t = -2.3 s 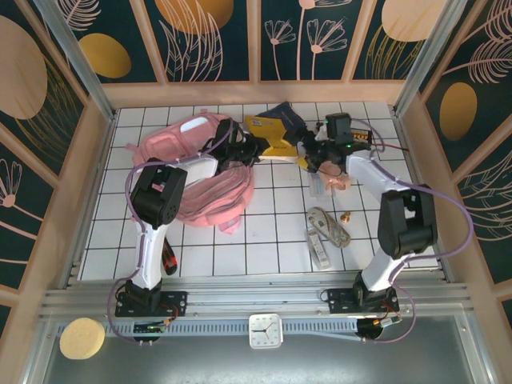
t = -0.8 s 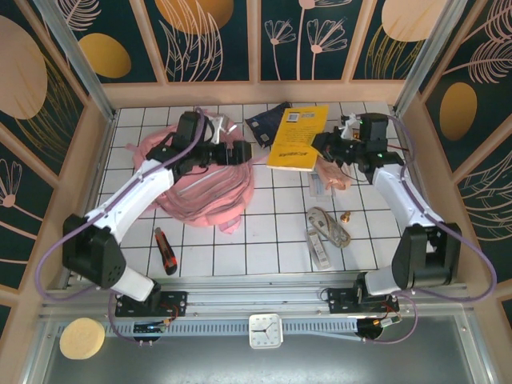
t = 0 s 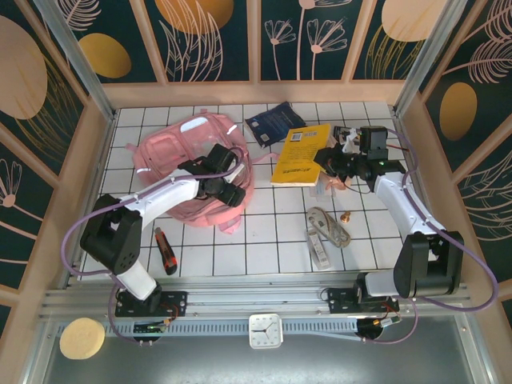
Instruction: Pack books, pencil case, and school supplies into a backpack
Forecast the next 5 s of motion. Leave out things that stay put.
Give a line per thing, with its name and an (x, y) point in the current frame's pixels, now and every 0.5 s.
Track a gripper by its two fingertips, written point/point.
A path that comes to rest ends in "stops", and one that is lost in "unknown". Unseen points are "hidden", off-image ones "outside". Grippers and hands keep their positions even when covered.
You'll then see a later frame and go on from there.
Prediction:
yellow book: (301, 155) (296, 158) (291, 162) (258, 175) hidden (228, 182) (234, 188) hidden hidden hidden hidden
pink backpack: (194, 170) (199, 171) (204, 171) (213, 174) (207, 164) (216, 171) (219, 178) (211, 180) stops
robot's left gripper: (220, 185)/(238, 196) (224, 192)/(234, 198) (233, 176)/(233, 176) (234, 152)/(235, 153) (239, 150)/(239, 150) (241, 150)/(241, 151) (239, 161)/(239, 161) (230, 156)/(256, 161) (247, 124)/(270, 116) (248, 110)/(265, 95) (249, 128)/(263, 110)
robot's right gripper: (312, 158)/(313, 160) (312, 159)/(313, 160) (309, 162)/(310, 164) (268, 180)/(269, 182) (224, 169)/(226, 170) (231, 163)/(247, 174) (256, 166)/(272, 177) (294, 126)/(306, 140) (303, 107)/(316, 118) (301, 100)/(311, 110) (288, 105)/(299, 114)

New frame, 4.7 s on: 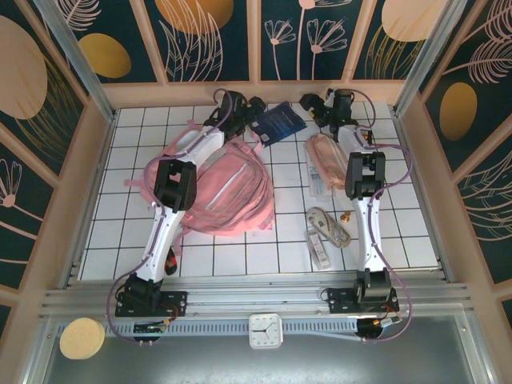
dark blue book: (277, 124) (277, 130) (278, 133) (279, 134) (278, 134) (276, 134) (274, 134) (274, 143) (275, 156) (276, 168) (276, 168)
pink backpack: (210, 180) (210, 180) (209, 181) (208, 182) (208, 182) (208, 182) (207, 183) (206, 185) (205, 187) stops
robot's left gripper: (247, 120)/(262, 104) (248, 128)/(261, 110) (248, 130)/(264, 116) (249, 132)/(266, 120) (250, 132)/(267, 120) (250, 132)/(266, 120) (248, 132)/(265, 123) (252, 141)/(269, 134) (258, 144)/(274, 138) (259, 145)/(273, 141) (259, 146)/(272, 142)
robot's right gripper: (299, 100)/(309, 110) (287, 110)/(297, 118) (271, 139)/(285, 147) (297, 119)/(313, 125) (287, 126)/(302, 130) (293, 133)/(298, 135) (296, 132)/(296, 132) (287, 158)/(289, 158) (293, 162)/(314, 170) (287, 174)/(302, 184) (291, 177)/(296, 180)

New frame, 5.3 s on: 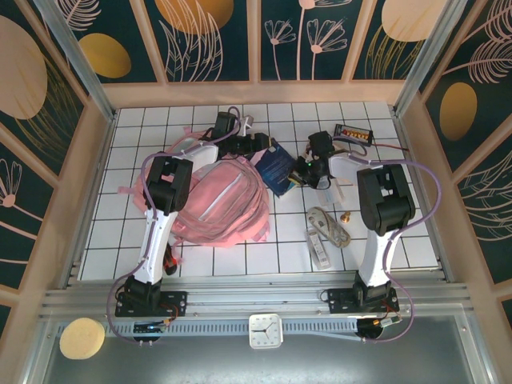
dark blue book: (276, 168) (280, 151) (282, 135) (283, 135) (285, 141) (288, 138) (285, 137) (283, 135) (284, 136) (290, 140) (298, 150)
robot's left gripper: (260, 146)/(272, 142) (256, 140)/(272, 130) (253, 143)/(265, 125) (273, 157)/(280, 136) (275, 151)/(277, 146) (275, 138)/(275, 138) (268, 123)/(268, 122) (265, 130)/(265, 130) (261, 144)/(261, 144) (241, 153)/(256, 145) (231, 197)/(249, 207)
robot's right gripper: (290, 177)/(290, 177) (289, 153)/(290, 153) (291, 132)/(292, 133) (288, 137)/(288, 137) (284, 142)/(293, 157) (306, 141)/(323, 156) (297, 135)/(308, 148) (290, 120)/(295, 131) (295, 125)/(296, 127) (302, 129)/(302, 129) (318, 139)/(319, 140)

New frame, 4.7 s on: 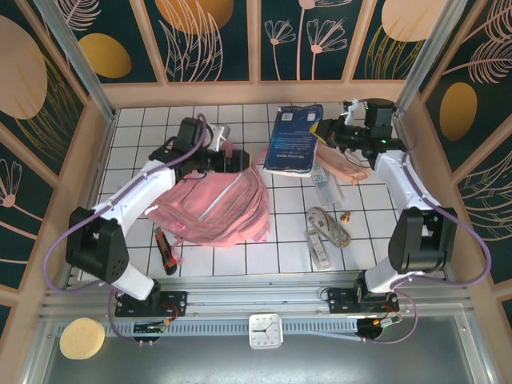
dark blue book: (294, 140) (300, 154) (300, 162) (299, 165) (286, 184) (281, 196) (284, 196) (283, 197) (270, 197) (240, 189) (234, 193)
pink backpack: (204, 189) (204, 189) (204, 189) (204, 187) (202, 184) (201, 182) (202, 182) (202, 182) (209, 181) (216, 182) (225, 185)
robot's left gripper: (227, 161)/(249, 161) (236, 202)/(251, 212) (239, 213)/(252, 222) (241, 212)/(242, 213) (242, 189)/(243, 189) (244, 186)/(255, 190) (245, 200)/(253, 204) (248, 204)/(248, 204) (238, 169)/(238, 169) (240, 174)/(241, 175) (244, 174)/(245, 174)
robot's right gripper: (311, 129)/(312, 130) (318, 143)/(318, 143) (318, 150)/(318, 151) (318, 150)/(319, 151) (295, 174)/(295, 175) (294, 182)/(295, 183) (301, 182)/(302, 183) (299, 184)/(300, 185) (287, 185)/(288, 186) (252, 171)/(253, 172) (240, 170)/(257, 183)

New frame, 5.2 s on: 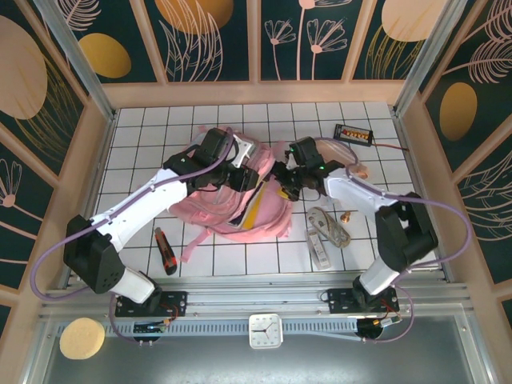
pink backpack: (229, 186) (230, 185) (229, 185) (229, 185) (229, 181) (235, 166) (235, 166) (235, 166) (235, 166) (236, 165) (231, 162)
robot's left gripper: (247, 175)/(255, 178) (216, 181)/(238, 184) (204, 190)/(232, 191) (194, 221)/(219, 220) (195, 222)/(220, 222) (199, 225)/(222, 223) (186, 183)/(209, 178) (189, 188)/(209, 185) (190, 188)/(209, 187) (192, 188)/(209, 187) (191, 184)/(215, 184)
robot's right gripper: (256, 176)/(276, 189) (273, 185)/(294, 196) (267, 195)/(287, 204) (253, 204)/(271, 214) (263, 197)/(263, 197) (269, 166)/(286, 175) (231, 208)/(251, 210) (222, 216)/(235, 216) (229, 218)/(233, 218) (249, 220)/(249, 220) (274, 195)/(275, 195)

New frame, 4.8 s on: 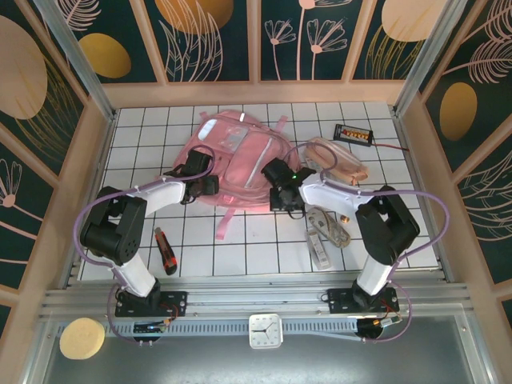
pink backpack: (237, 162) (223, 162) (215, 165) (220, 165) (226, 169) (215, 174) (207, 178) (207, 181) stops
robot's left gripper: (195, 184)/(212, 183) (201, 186)/(227, 196) (206, 192)/(227, 213) (216, 197)/(217, 197) (209, 197)/(209, 197) (196, 176)/(218, 198) (232, 185)/(249, 212) (231, 199)/(233, 202) (212, 201)/(215, 204) (212, 198)/(214, 201) (209, 191)/(211, 195)
robot's right gripper: (282, 204)/(282, 204) (246, 196)/(246, 196) (227, 194)/(227, 194) (233, 200)/(233, 200) (287, 192)/(288, 192) (285, 170)/(285, 169) (245, 187)/(246, 187) (241, 190)/(241, 190) (286, 172)/(287, 172) (261, 168)/(281, 166) (249, 185)/(262, 179)

